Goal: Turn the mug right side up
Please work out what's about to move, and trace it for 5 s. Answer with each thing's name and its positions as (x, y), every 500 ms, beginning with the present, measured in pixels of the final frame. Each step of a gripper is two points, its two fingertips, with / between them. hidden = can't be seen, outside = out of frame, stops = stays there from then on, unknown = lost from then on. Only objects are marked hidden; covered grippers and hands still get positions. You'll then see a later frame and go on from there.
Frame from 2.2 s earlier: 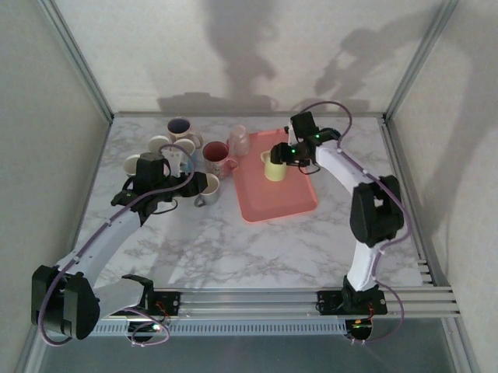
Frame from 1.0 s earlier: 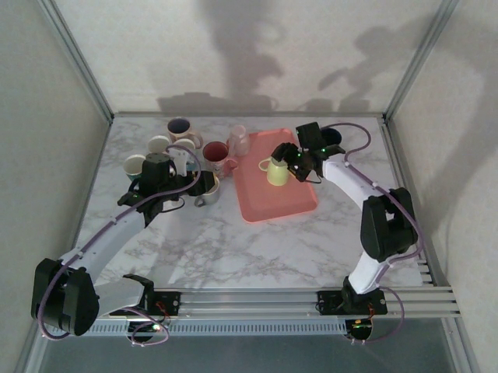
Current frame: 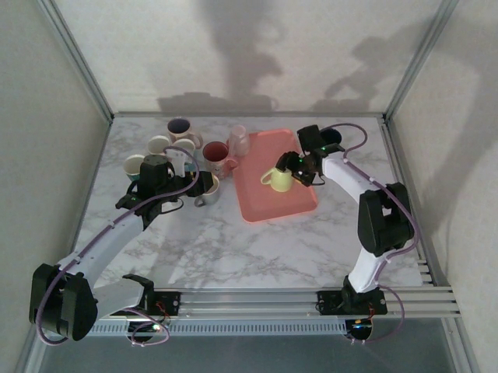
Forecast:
yellow mug: (280, 180) (282, 180) (283, 180) (285, 181) (288, 181) (291, 181) (291, 177) (282, 162) (268, 138) (256, 134) (245, 131)
robot's left gripper: (202, 175)/(213, 176) (201, 176)/(213, 177) (203, 177)/(214, 179) (205, 178)/(216, 180) (206, 178)/(216, 180) (205, 177)/(216, 179) (205, 178)/(216, 179) (209, 183)/(217, 179) (215, 172)/(219, 166) (223, 166)/(222, 161) (233, 164)/(230, 160)
robot's right gripper: (281, 169)/(296, 179) (294, 168)/(308, 175) (280, 179)/(294, 188) (281, 182)/(293, 190) (288, 184)/(294, 186) (290, 184)/(295, 186) (292, 186)/(295, 188) (283, 167)/(286, 168) (267, 150)/(269, 152) (257, 141)/(259, 142) (247, 145)/(248, 146)

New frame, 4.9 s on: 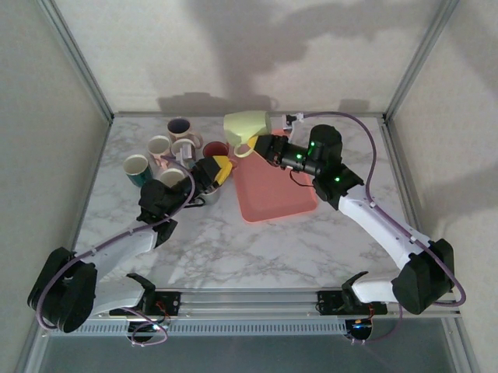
yellow mug: (247, 130) (237, 134) (234, 134) (231, 161) (228, 188) (225, 203) (224, 211) stops
pale pink mug: (239, 141) (239, 141) (239, 141) (239, 141) (239, 141) (239, 141) (239, 141) (239, 141) (238, 141) (248, 150) (260, 161)
robot's left gripper: (231, 164)/(228, 160) (236, 157)/(233, 154) (236, 155)/(236, 155) (231, 160)/(232, 160) (215, 200)/(216, 202) (207, 213)/(208, 214) (209, 221)/(211, 222) (209, 219)/(215, 227) (192, 191)/(206, 202) (191, 173)/(206, 178) (191, 163)/(206, 167)
robot's right gripper: (249, 143)/(250, 144) (240, 149)/(241, 150) (238, 149)/(244, 153) (273, 156)/(291, 156) (289, 159)/(308, 157) (285, 164)/(304, 162) (279, 169)/(296, 167) (267, 160)/(285, 159) (245, 133)/(262, 137) (235, 130)/(250, 136) (248, 145)/(262, 149)

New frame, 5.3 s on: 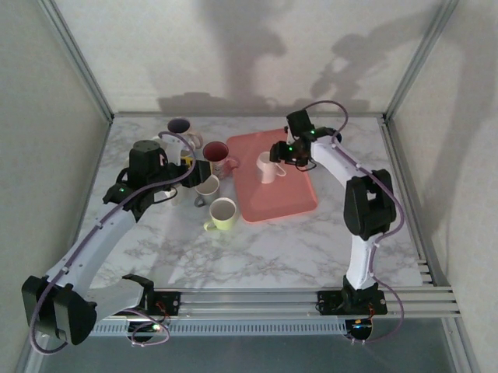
pale pink mug: (268, 168) (272, 179) (272, 179) (272, 179) (268, 173) (260, 147) (248, 137) (239, 136) (236, 138) (201, 148) hidden
robot's left gripper: (197, 161)/(210, 164) (199, 161)/(212, 164) (200, 162)/(212, 164) (201, 161)/(213, 164) (201, 163)/(213, 165) (215, 169)/(222, 165) (233, 163)/(234, 155) (239, 163)/(238, 156) (239, 155)/(239, 155) (216, 156)/(218, 155) (134, 196)/(136, 194)
robot's right gripper: (274, 159)/(289, 161) (287, 173)/(297, 166) (291, 183)/(295, 169) (287, 181)/(288, 168) (283, 180)/(284, 178) (273, 152)/(274, 151) (252, 153)/(253, 153) (244, 151)/(245, 152) (243, 153)/(243, 153) (285, 154)/(305, 158) (320, 165)/(345, 172)

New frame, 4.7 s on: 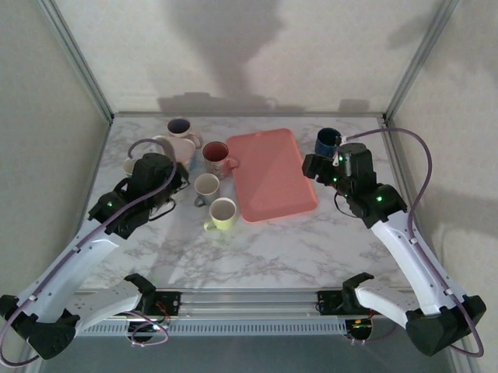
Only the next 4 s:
pale pink mug: (177, 153) hidden (145, 199) (149, 201) stops
robot's left gripper: (179, 169)/(181, 167) (132, 209)/(135, 207) (149, 214)/(151, 213) (143, 212)/(157, 203) (103, 177)/(129, 160) (100, 207)/(121, 188) (106, 198)/(128, 180) (108, 191)/(131, 176) (122, 187)/(147, 176)
robot's right gripper: (309, 160)/(333, 166) (319, 166)/(344, 172) (317, 167)/(342, 174) (318, 166)/(343, 174) (323, 164)/(349, 170) (341, 166)/(367, 174) (348, 168)/(373, 177) (335, 176)/(360, 182) (323, 181)/(348, 183)

